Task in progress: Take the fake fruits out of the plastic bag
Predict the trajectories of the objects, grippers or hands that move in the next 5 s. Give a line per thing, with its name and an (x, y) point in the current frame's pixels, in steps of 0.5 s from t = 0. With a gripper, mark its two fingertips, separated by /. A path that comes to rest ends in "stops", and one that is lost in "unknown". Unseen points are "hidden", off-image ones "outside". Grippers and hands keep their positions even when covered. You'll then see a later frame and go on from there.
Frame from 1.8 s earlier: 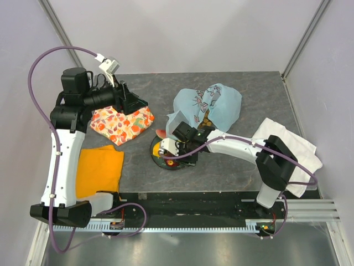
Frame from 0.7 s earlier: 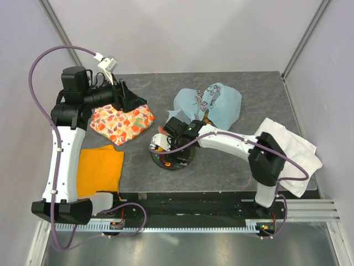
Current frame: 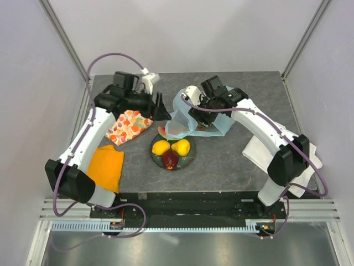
light blue plastic bag: (202, 112) (202, 113) (203, 114) (203, 115) (204, 113) (204, 113) (208, 111) (209, 109) (210, 104) (213, 108) (212, 110)
green fake fruit: hidden hidden (216, 116) (214, 116) (214, 116) (215, 115) (218, 113) (214, 107) (208, 102) (205, 101) (205, 102)
bunch of tan longans: (206, 124) (206, 124) (209, 121) (208, 122) (208, 123) (208, 122) (209, 118) (212, 114) (211, 111) (209, 116) (208, 117)
robot's left gripper: (162, 114)/(171, 118) (180, 125)/(187, 135) (187, 134)/(187, 134) (191, 97)/(191, 97) (181, 125)/(188, 136) (189, 139)/(189, 139) (196, 123)/(196, 123) (197, 124)/(197, 124) (199, 117)/(199, 117) (199, 111)/(199, 111) (199, 109)/(199, 109)
robot's right gripper: (200, 125)/(205, 116) (204, 121)/(211, 114) (220, 112)/(229, 106) (212, 106)/(222, 96) (205, 114)/(212, 105) (205, 123)/(212, 116) (220, 115)/(231, 108) (221, 110)/(223, 108) (222, 97)/(222, 97) (207, 108)/(218, 101) (194, 105)/(206, 100)

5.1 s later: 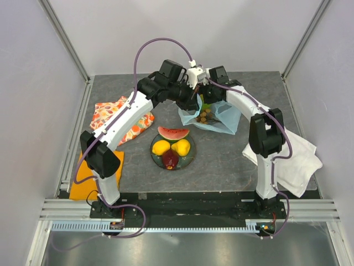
green fake fruit: (205, 102) (202, 102) hidden hidden (208, 98) (197, 135) (184, 171) (162, 185) (160, 187) (158, 190) hidden
robot's left gripper: (199, 109)/(199, 109) (199, 111)/(199, 111) (199, 112)/(199, 112) (197, 104)/(197, 104) (192, 92)/(192, 92) (180, 82)/(188, 87) (153, 74)/(162, 81) (140, 80)/(150, 86) (133, 79)/(146, 84) (124, 80)/(139, 85) (121, 86)/(134, 90)
robot's right gripper: (195, 105)/(208, 102) (194, 102)/(209, 101) (200, 104)/(208, 103) (205, 105)/(213, 103) (209, 106)/(216, 103) (207, 128)/(212, 118) (195, 168)/(194, 163) (193, 167)/(190, 157) (168, 179)/(158, 162) (166, 190)/(153, 178) (160, 189)/(155, 184)

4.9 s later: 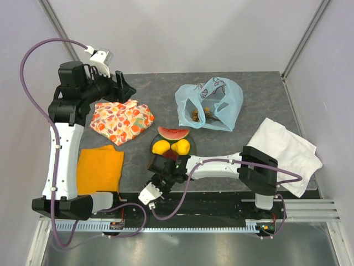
light blue plastic bag: (210, 103) (210, 103) (210, 103) (210, 103) (210, 103) (210, 103) (210, 103) (210, 105) (210, 106) (212, 109) (214, 111)
robot's left gripper: (121, 85)/(135, 89) (118, 82)/(131, 85) (123, 74)/(135, 77) (123, 75)/(135, 78) (124, 76)/(136, 79) (124, 77)/(136, 79) (127, 78)/(138, 80) (166, 102)/(175, 106) (178, 115)/(187, 120) (188, 115)/(196, 130) (194, 118)/(194, 118)
robot's right gripper: (162, 191)/(155, 184) (164, 183)/(160, 178) (194, 164)/(190, 159) (193, 163)/(189, 158) (189, 162)/(186, 157) (186, 161)/(181, 155) (196, 163)/(186, 147) (206, 118)/(215, 100) (198, 109)/(207, 106) (188, 97)/(188, 97) (187, 93)/(189, 95)

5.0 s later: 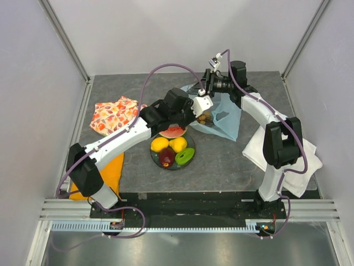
light blue plastic bag: (214, 111) (212, 110) (219, 115) (221, 121) (216, 119) (211, 117) (207, 113) (206, 113) (206, 111) (207, 107) (208, 104)
yellow-green starfruit: hidden (196, 102) (198, 109) (201, 115) (200, 113) (199, 112) (202, 111) (208, 108) (198, 114) (182, 127) (172, 137)
bunch of tan longans: (204, 118) (198, 119) (203, 118) (210, 125) (205, 124) (200, 123) (200, 120) (202, 121) hidden hidden hidden
robot's left gripper: (193, 118)/(193, 118) (183, 113)/(183, 113) (191, 111)/(191, 111) (200, 112)/(200, 112) (188, 106)/(188, 106) (185, 102)/(185, 102) (187, 103)/(187, 103) (188, 99)/(188, 99) (189, 94)/(189, 94) (186, 88)/(186, 88) (183, 87)/(183, 87)
robot's right gripper: (188, 93)/(191, 95) (208, 99)/(214, 96) (232, 121)/(241, 118) (248, 131)/(256, 122) (206, 126)/(208, 120) (196, 118)/(203, 108) (193, 115)/(202, 106) (198, 111)/(204, 104) (197, 110)/(203, 100) (174, 141)/(174, 131) (164, 145)/(163, 135)

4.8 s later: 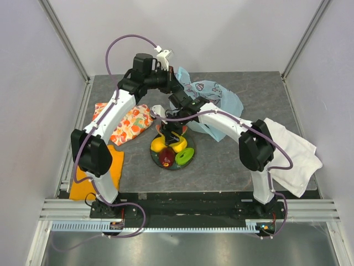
light blue plastic bag: (208, 105) (208, 104) (208, 103) (207, 103) (206, 108) (206, 113) (207, 117) (208, 116) (209, 113) (212, 111) (213, 110)
bunch of tan longans: hidden hidden hidden hidden (195, 119) (197, 121) (195, 122) (195, 112) (194, 95) (194, 79) (186, 105)
robot's left gripper: (184, 88)/(184, 88) (185, 87)/(185, 87) (185, 87)/(185, 87) (186, 83)/(186, 83) (186, 90)/(186, 90) (187, 99)/(187, 99) (189, 101)/(189, 101) (188, 101)/(188, 101) (189, 91)/(189, 91) (189, 89)/(189, 89) (180, 81)/(190, 86)
robot's right gripper: (166, 144)/(166, 135) (163, 149)/(160, 138) (166, 150)/(160, 133) (176, 129)/(175, 110) (199, 102)/(206, 93) (212, 125)/(220, 115) (197, 124)/(205, 115) (199, 120)/(200, 119) (204, 98)/(206, 96) (198, 78)/(199, 76) (191, 114)/(191, 112)

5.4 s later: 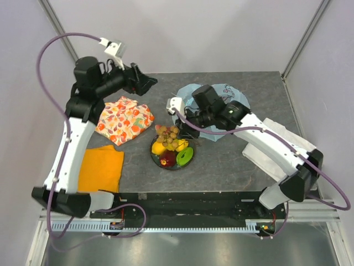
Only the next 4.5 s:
bunch of tan longans: (171, 137) (166, 146) (164, 149) (163, 162) (163, 177) (161, 178) hidden (163, 170) (170, 145) (170, 136)
robot's left gripper: (143, 73)/(157, 80) (134, 81)/(147, 87) (135, 81)/(148, 87) (137, 82)/(149, 88) (133, 83)/(146, 88) (121, 93)/(135, 96) (115, 100)/(129, 102) (117, 97)/(130, 98) (117, 90)/(130, 91) (114, 89)/(127, 90)
robot's right gripper: (177, 137)/(177, 135) (169, 145)/(169, 143) (169, 148)/(170, 140) (169, 151)/(171, 137) (165, 150)/(167, 135) (161, 187)/(157, 172) (159, 180)/(158, 176) (149, 170)/(149, 170) (163, 131)/(163, 131) (162, 134)/(162, 134)

